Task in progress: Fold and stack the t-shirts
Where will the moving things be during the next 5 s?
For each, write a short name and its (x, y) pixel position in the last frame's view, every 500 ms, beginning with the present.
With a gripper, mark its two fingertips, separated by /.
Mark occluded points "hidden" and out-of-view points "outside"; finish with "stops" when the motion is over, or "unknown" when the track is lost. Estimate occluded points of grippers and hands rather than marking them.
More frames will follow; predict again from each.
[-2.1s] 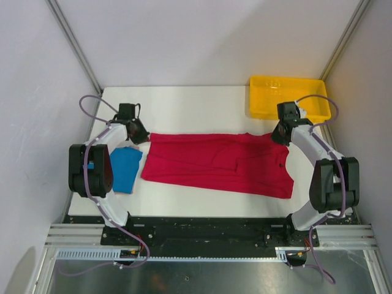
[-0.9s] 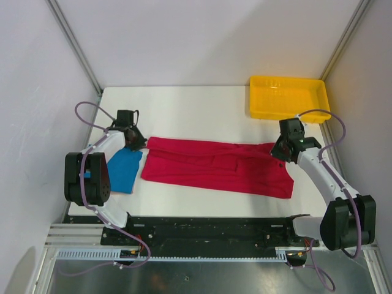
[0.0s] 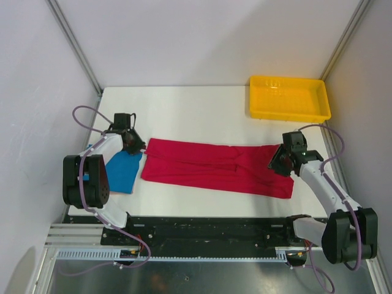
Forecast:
robot's left gripper: (140, 151)/(144, 148) (142, 150)/(150, 146) (149, 149)/(156, 145) (154, 147)/(161, 144) (158, 147)/(165, 145) (159, 148)/(166, 145) (167, 150)/(174, 148) (179, 157)/(187, 156) (207, 164)/(214, 164) (229, 169)/(236, 171) (236, 172)/(243, 175)
robot's right gripper: (268, 167)/(274, 171) (247, 150)/(255, 152) (244, 153)/(252, 155) (245, 155)/(247, 155) (243, 153)/(248, 153) (245, 154)/(245, 154) (243, 157)/(243, 157) (235, 174)/(239, 175) (257, 159)/(264, 162) (273, 168)/(279, 171) (273, 171)/(277, 173)

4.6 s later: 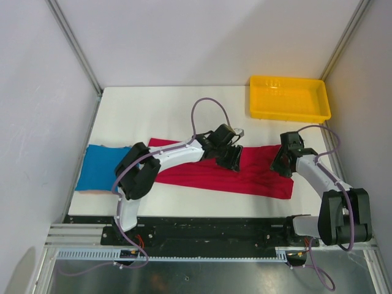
robot's left gripper: (232, 168)/(239, 171) (236, 172)/(243, 175) (238, 172)/(240, 173) (238, 173)/(238, 173) (235, 175)/(235, 175) (234, 176)/(234, 176) (232, 175)/(232, 175) (226, 174)/(232, 176) (220, 165)/(224, 166) (212, 163)/(215, 163) (189, 165)/(193, 165)
robot's right gripper: (273, 171)/(279, 174) (273, 172)/(276, 174) (274, 173)/(274, 174) (271, 170)/(277, 173) (270, 168)/(276, 172) (266, 173)/(266, 173) (265, 182)/(265, 182) (261, 186)/(265, 188) (262, 177)/(266, 180) (261, 183)/(264, 185) (265, 180)/(268, 183)

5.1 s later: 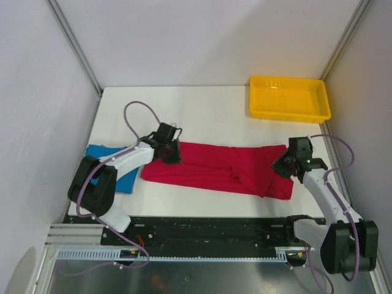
robot's left gripper: (177, 162)/(181, 161) (163, 161)/(166, 160) (161, 164)/(164, 163) (160, 165)/(163, 163) (159, 165)/(162, 163) (159, 165)/(162, 163) (152, 159)/(156, 156) (146, 160)/(148, 159) (152, 147)/(157, 145) (169, 146)/(174, 146) (169, 142)/(175, 142)
robot's right gripper: (272, 167)/(275, 170) (282, 154)/(286, 159) (280, 149)/(284, 154) (280, 150)/(281, 151) (288, 150)/(288, 150) (289, 152)/(289, 152) (287, 147)/(291, 151) (278, 151)/(282, 155) (276, 164)/(281, 170) (268, 186)/(277, 197) (264, 185)/(272, 199)

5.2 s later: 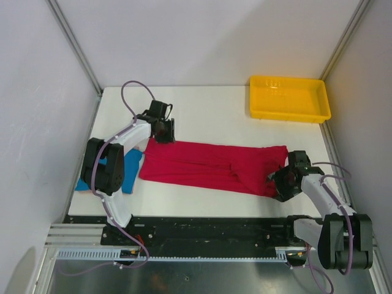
red t-shirt: (218, 168) (217, 166) (217, 164) (213, 165) (203, 165) (195, 161) (190, 157) (189, 156) (189, 156) (189, 156) (188, 153)
robot's left gripper: (169, 143)/(174, 142) (167, 150)/(173, 151) (168, 162)/(173, 163) (169, 178)/(174, 179) (177, 192)/(182, 193) (184, 187)/(189, 188) (201, 168)/(206, 168) (198, 112)/(204, 111) (191, 111)/(199, 110) (193, 110)/(199, 110) (195, 110)/(195, 110)
robot's right gripper: (267, 184)/(274, 197) (272, 179)/(277, 190) (272, 172)/(278, 182) (268, 163)/(276, 171) (244, 138)/(253, 144) (215, 124)/(224, 126) (219, 110)/(231, 112) (223, 102)/(237, 106) (225, 113)/(235, 117) (225, 125)/(232, 128) (224, 121)/(227, 122)

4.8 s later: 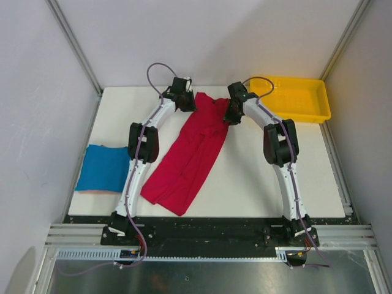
red t-shirt: (189, 156) (188, 149) (186, 146) (186, 146) (186, 146) (186, 146) (186, 146) (188, 146) (190, 147) (191, 147) (195, 153)
robot's left gripper: (196, 110)/(197, 110) (182, 107)/(182, 107) (166, 108)/(177, 103) (149, 149)/(157, 145) (150, 180)/(157, 177) (151, 183)/(157, 179) (152, 185)/(158, 181) (159, 196)/(166, 192) (163, 202)/(169, 199) (163, 203)/(169, 201) (172, 204)/(172, 204)
robot's right gripper: (225, 124)/(229, 125) (218, 113)/(225, 114) (222, 118)/(232, 121) (218, 174)/(225, 177) (202, 200)/(210, 203) (198, 200)/(204, 203) (199, 200)/(202, 201) (211, 200)/(211, 200) (216, 201)/(216, 201) (215, 201)/(215, 201) (222, 203)/(222, 203)

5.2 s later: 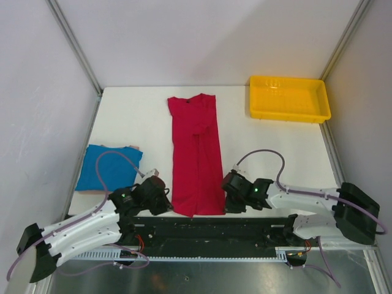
red t-shirt: (197, 156) (198, 151) (198, 142) (198, 136) (198, 136) (197, 137) (198, 150) (199, 164) (199, 158) (198, 147) (198, 144)
robot's left gripper: (173, 207)/(173, 207) (180, 195)/(180, 195) (180, 160)/(180, 160) (181, 147)/(181, 147) (180, 144)/(180, 144) (178, 155)/(178, 155) (181, 193)/(181, 193) (178, 217)/(178, 217) (175, 192)/(175, 192) (177, 162)/(177, 162) (178, 148)/(178, 148)
robot's right gripper: (225, 211)/(225, 211) (233, 198)/(233, 198) (223, 154)/(223, 154) (221, 138)/(221, 138) (220, 136)/(220, 136) (223, 158)/(223, 158) (223, 196)/(223, 196) (227, 220)/(227, 220) (225, 188)/(225, 188) (225, 156)/(225, 156) (223, 144)/(223, 144)

